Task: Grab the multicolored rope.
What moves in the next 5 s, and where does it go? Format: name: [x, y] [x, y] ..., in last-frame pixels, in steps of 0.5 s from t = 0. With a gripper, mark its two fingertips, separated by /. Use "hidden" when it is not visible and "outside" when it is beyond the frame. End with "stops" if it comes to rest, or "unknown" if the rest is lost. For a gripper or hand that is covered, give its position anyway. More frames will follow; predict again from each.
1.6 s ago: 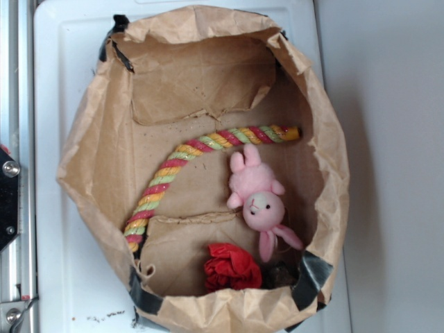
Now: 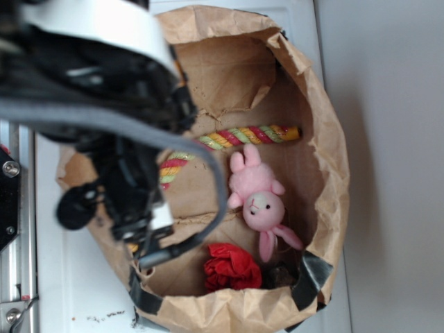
black robot gripper: [163, 215]/[153, 132] [164, 205]/[151, 125] [166, 195]/[150, 117] [177, 189]/[160, 114] [194, 187]/[177, 114] [240, 183]/[224, 114] [251, 180]/[236, 114] [224, 186]/[208, 122] [215, 187]/[198, 123] [211, 182]/[194, 125] [223, 173]/[210, 129]

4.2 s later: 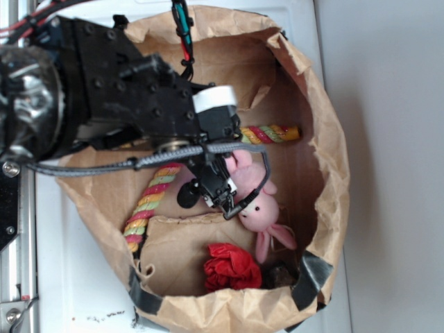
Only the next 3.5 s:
multicolored twisted rope: [189, 158] [189, 158] [191, 158] [193, 158] [181, 164] [165, 169] [154, 164] [162, 153]
pink plush bunny: [254, 199] [258, 195] [269, 196] [280, 197] [275, 195] [268, 194] stops
black robot gripper: [214, 186]/[196, 123] [213, 179]/[197, 126] [230, 169]/[219, 131] [248, 160]/[240, 136] [223, 162]/[216, 142] [189, 164]/[183, 144] [179, 159]/[173, 137] [193, 154]/[186, 129]

